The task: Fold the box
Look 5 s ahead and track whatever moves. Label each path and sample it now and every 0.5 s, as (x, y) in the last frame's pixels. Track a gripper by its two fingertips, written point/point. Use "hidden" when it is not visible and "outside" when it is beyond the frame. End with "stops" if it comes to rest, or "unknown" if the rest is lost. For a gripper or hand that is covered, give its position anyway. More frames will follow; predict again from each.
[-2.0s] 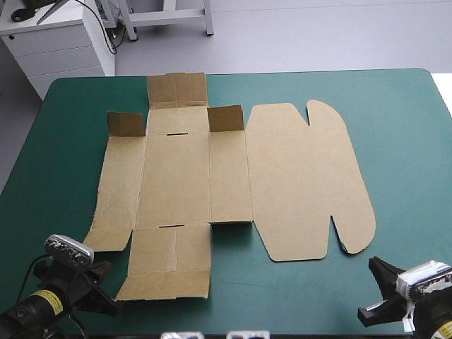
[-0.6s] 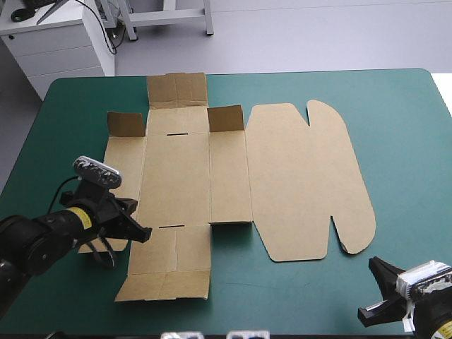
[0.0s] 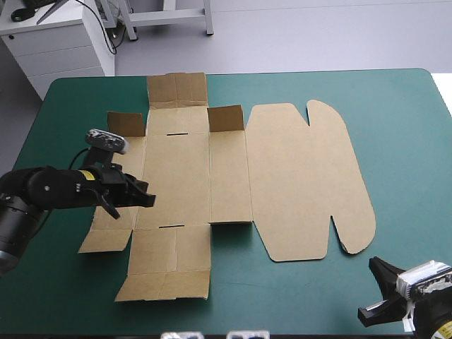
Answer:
brown cardboard box: (230, 184) (230, 184) (230, 184) (230, 184) (230, 184) (230, 184) (234, 183) (243, 181) (252, 180) stops
left gripper: (148, 185)/(155, 201) (87, 189)/(84, 197) (78, 194)/(73, 208) (92, 215)/(88, 220) (101, 212)/(93, 220) (107, 211)/(101, 217) (111, 209)/(108, 213) (121, 200)/(118, 203) (131, 192)/(128, 195) (135, 189)/(132, 192) (117, 185)/(114, 188)

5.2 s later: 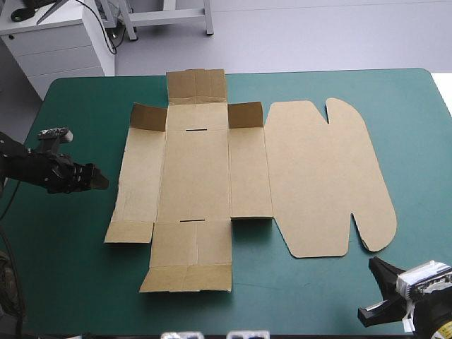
brown cardboard box: (251, 180) (251, 180) (251, 180) (252, 180) (253, 180) (254, 179) (265, 168) (275, 158) (279, 167) (279, 186) (279, 203)
left gripper: (108, 184)/(105, 186) (110, 192)/(94, 199) (129, 201)/(114, 211) (138, 203)/(127, 211) (144, 202)/(137, 207) (150, 200)/(147, 203) (160, 173)/(158, 175) (171, 146)/(168, 148) (183, 131)/(181, 131) (196, 122)/(195, 120) (207, 118)/(207, 114)

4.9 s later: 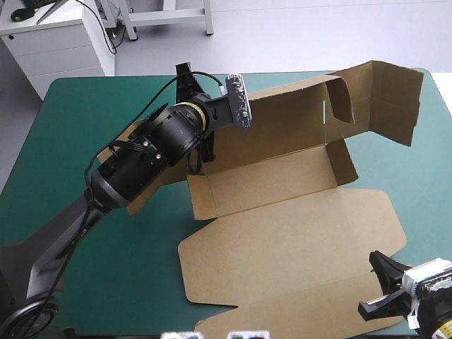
brown cardboard box: (280, 201) (278, 210) (270, 217) (261, 225) (258, 225) (255, 226) (253, 227) (253, 227) (247, 228) stops
left gripper: (206, 115)/(206, 111) (213, 128)/(213, 124) (218, 134)/(218, 130) (204, 145)/(204, 141) (202, 145)/(202, 141) (200, 147)/(200, 143) stops
right gripper: (371, 254)/(361, 306) (371, 254)/(360, 305) (370, 245)/(359, 295) (367, 194)/(352, 236) (354, 138)/(336, 162) (347, 128)/(334, 144) (339, 119)/(332, 127) (333, 124)/(325, 132) (327, 137)/(319, 145) (319, 147)/(312, 154) (321, 162)/(313, 183)

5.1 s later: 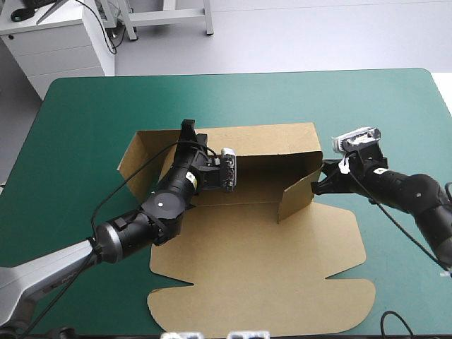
brown cardboard box: (246, 230) (244, 232) (243, 232) (242, 233) (241, 234) (245, 233) (253, 234) (256, 235) (257, 235) (257, 235) (264, 236)
left gripper: (199, 148)/(199, 144) (199, 150)/(199, 145) (200, 151)/(200, 147) (199, 152)/(199, 148) (200, 154)/(200, 148) (205, 171)/(207, 144) (216, 198)/(221, 143) (243, 214)/(253, 160) (236, 209)/(244, 150) (175, 159)/(165, 113) (126, 147)/(107, 116)
right gripper: (322, 164)/(313, 187) (309, 183)/(314, 209) (297, 184)/(307, 207) (298, 177)/(304, 202) (306, 170)/(304, 197) (311, 167)/(308, 186) (314, 163)/(311, 175) (314, 163)/(312, 170) (314, 163)/(312, 169) (314, 164)/(312, 170) (316, 160)/(314, 167)

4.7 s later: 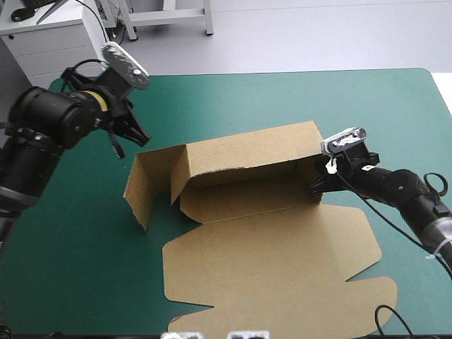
brown cardboard box: (258, 235) (268, 236) (279, 233) (281, 231) (276, 227) (272, 222) (272, 222) (276, 226) (286, 219) (299, 193) (304, 181)
left gripper: (145, 139)/(129, 103) (115, 151)/(93, 124) (102, 165)/(79, 140) (104, 170)/(81, 143) (104, 168)/(81, 141) (104, 168)/(81, 140) (104, 169)/(82, 141) (105, 172)/(83, 146) (107, 173)/(84, 149) (110, 168)/(87, 148) (101, 163)/(82, 149)
right gripper: (314, 164)/(312, 170) (317, 158)/(315, 164) (327, 152)/(325, 157) (332, 147)/(328, 151) (324, 145)/(320, 148) (318, 144)/(311, 147) (320, 149)/(310, 152) (322, 161)/(316, 164) (336, 153)/(332, 156) (363, 132)/(359, 135) (380, 122)/(375, 125)

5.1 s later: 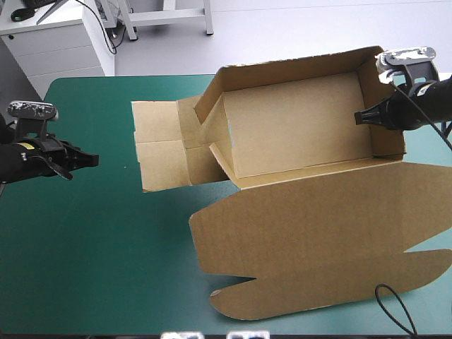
brown cardboard box: (304, 180) (292, 180) (290, 180) (295, 179) (300, 178) (302, 181) (299, 184) (300, 178) (296, 173) (286, 169) (280, 173)
left gripper: (97, 162)/(80, 150) (130, 160)/(122, 153) (158, 149)/(155, 146) (178, 137)/(177, 135) (192, 130)/(192, 127) (206, 132)/(206, 128) (215, 134)/(215, 129) (217, 132)/(217, 126) (218, 135)/(218, 130) (224, 122)/(225, 116) (217, 123)/(219, 116)
right gripper: (381, 121)/(377, 124) (376, 120)/(372, 123) (374, 119)/(369, 122) (374, 119)/(369, 122) (375, 119)/(370, 121) (370, 121)/(366, 124) (363, 122)/(359, 125) (363, 119)/(359, 122) (361, 116)/(357, 119) (353, 112)/(349, 115) (348, 113)/(344, 116)

